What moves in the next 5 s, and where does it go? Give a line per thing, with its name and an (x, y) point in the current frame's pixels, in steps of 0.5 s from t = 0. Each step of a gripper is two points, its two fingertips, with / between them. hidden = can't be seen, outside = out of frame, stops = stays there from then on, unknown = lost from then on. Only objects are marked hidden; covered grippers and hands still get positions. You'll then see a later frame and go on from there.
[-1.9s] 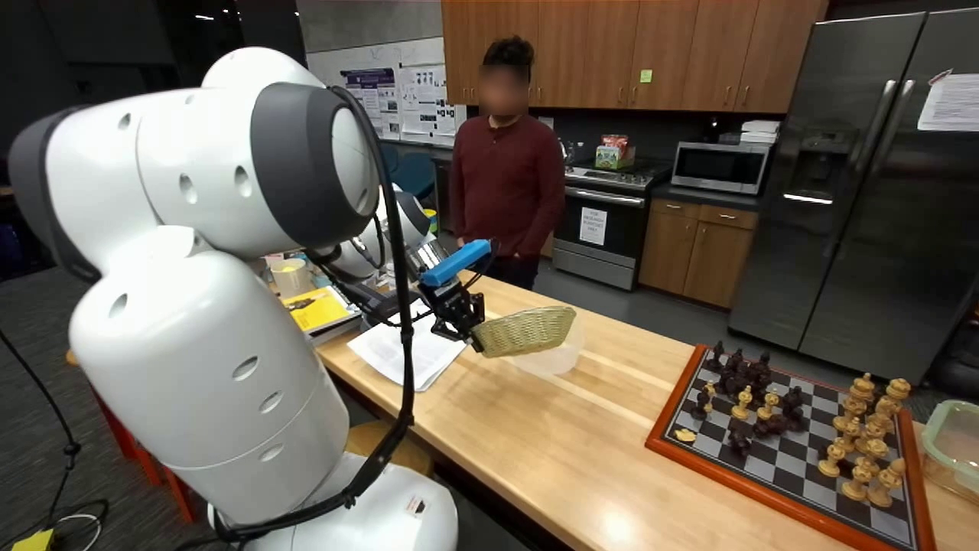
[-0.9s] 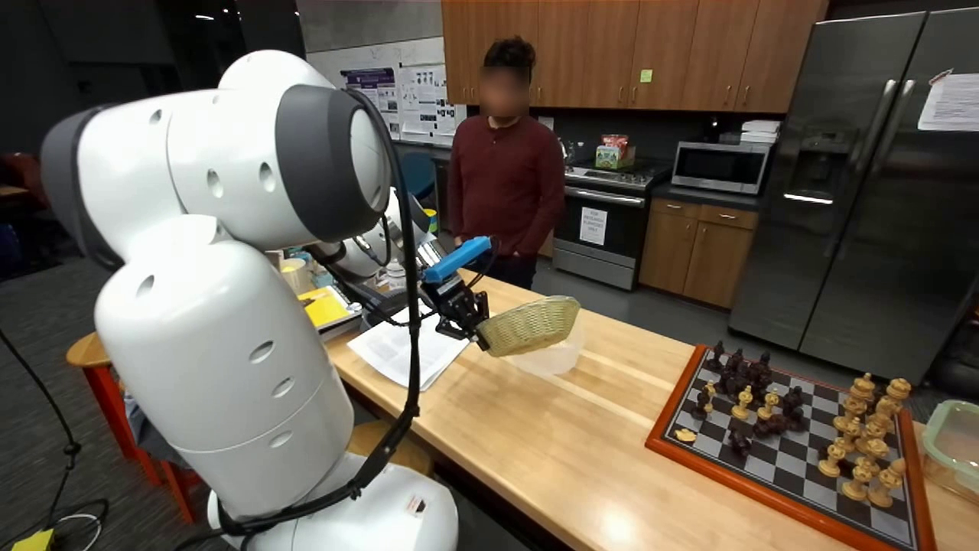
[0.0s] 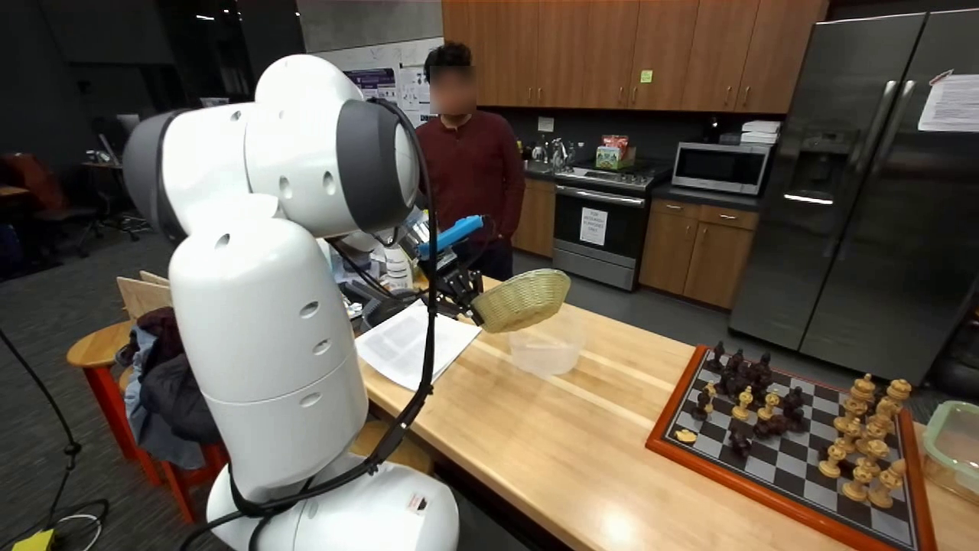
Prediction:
woven wicker basket: (522, 300) (525, 295) (534, 292) (545, 286) (557, 281) (559, 287) (552, 289) (547, 282) (548, 277) stops
gripper: (486, 322)/(483, 324) (487, 311)/(484, 313) (496, 307)/(493, 309) (505, 299)/(502, 300) (520, 293)/(517, 295) (527, 300)/(523, 301) (517, 305)/(514, 307) (516, 304)/(513, 306) (519, 298)/(515, 300) (518, 305)/(515, 308) (526, 307)/(523, 309)

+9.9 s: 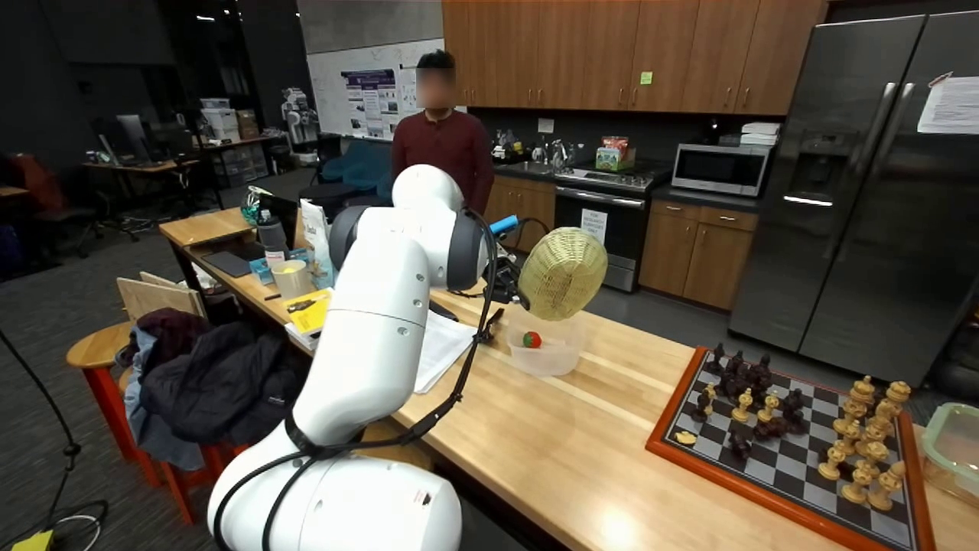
woven wicker basket: (563, 272) (555, 279) (547, 278) (537, 269) (547, 288) (546, 290) (540, 274) (539, 264) (537, 259) (535, 253) (533, 243)
gripper: (533, 304)/(529, 305) (525, 309)/(522, 311) (519, 309)/(516, 311) (504, 288)/(501, 289) (511, 303)/(508, 304) (517, 317)/(513, 318) (500, 293)/(497, 295) stops

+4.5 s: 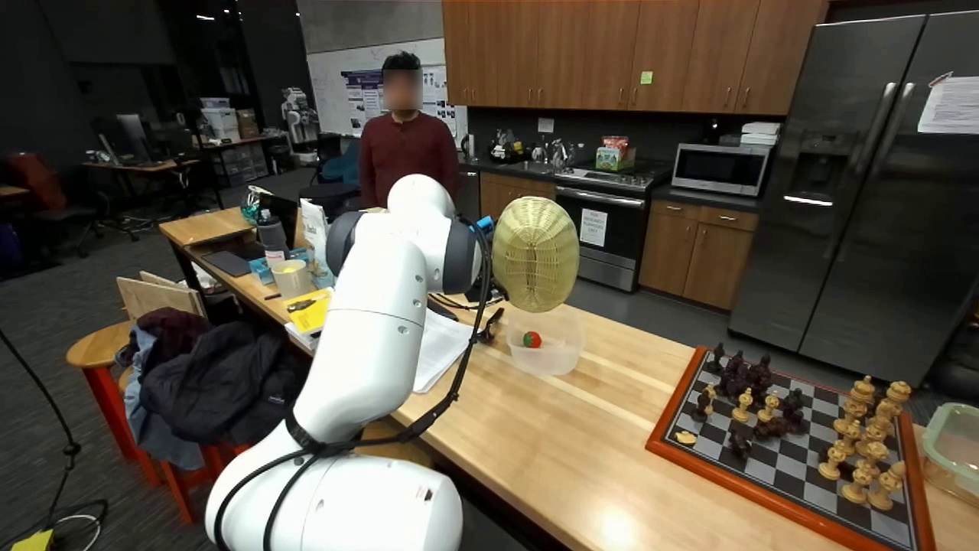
woven wicker basket: (535, 254) (533, 244) (531, 233) (531, 226) (536, 232) (537, 230) (540, 238) (543, 247) (538, 286) (528, 314) (526, 328)
black plastic fork: hidden hidden hidden hidden (561, 346) (561, 343) (557, 344) (554, 344) (554, 344) (541, 344) (534, 349)
black plastic fork: hidden hidden hidden hidden hidden (555, 340) (550, 342) (546, 344) (546, 344) (541, 343) (535, 347)
gripper: (510, 293)/(507, 295) (507, 293)/(504, 295) (504, 278)/(501, 280) (513, 265)/(509, 267) (518, 273)/(515, 276) (517, 269)/(514, 271) (520, 269)/(516, 272) (514, 280)/(511, 282) (503, 304)/(499, 306) (493, 316)/(490, 318) (490, 326)/(487, 328)

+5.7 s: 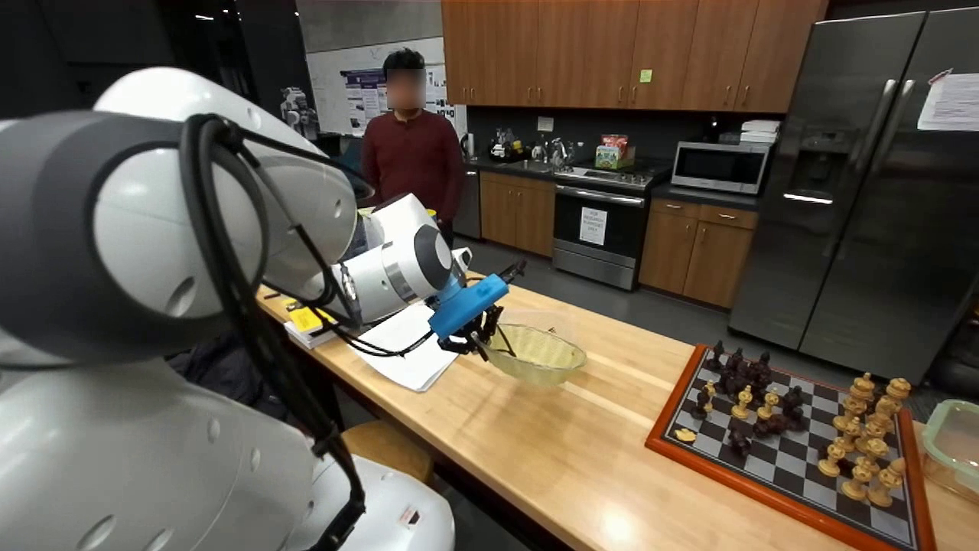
woven wicker basket: (532, 355) (539, 362) (548, 378) (548, 389) (536, 386) (531, 381) stops
clear plastic container: (540, 341) (540, 341) (540, 341) (540, 337) (539, 320) stops
black plastic fork: hidden hidden (545, 346) (545, 344) (548, 340) (529, 323) (529, 323) (529, 323) (529, 323) (529, 323) hidden
black plastic fork: (540, 341) (540, 341) (540, 341) (541, 338) (547, 332) (525, 318) (525, 318) (525, 318) (525, 318) (525, 318) hidden
dark fork: (520, 361) (527, 369) (541, 392) (545, 402) (530, 397) stops
metal utensil: (509, 347) (516, 356) (525, 373) (524, 385) (512, 382) stops
gripper: (491, 356)/(487, 359) (496, 362)/(493, 365) (504, 380)/(501, 382) (505, 390)/(502, 392) (495, 390)/(492, 392) (490, 386)/(487, 388) (492, 385)/(481, 392) (497, 387)/(468, 404) (504, 362)/(468, 384) (535, 368)/(493, 381) (568, 382)/(521, 382)

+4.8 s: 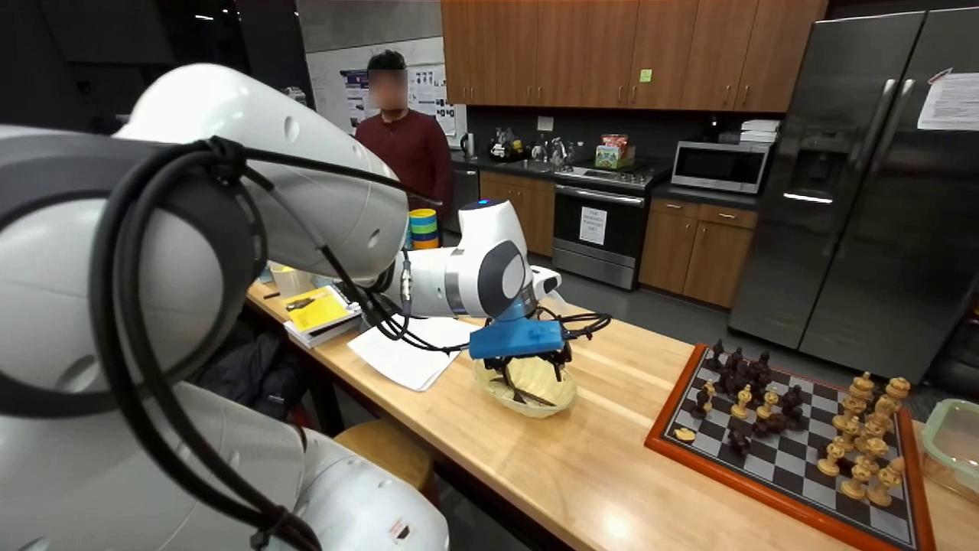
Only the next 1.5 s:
gripper: (557, 379)/(511, 383) (583, 378)/(536, 372) stops

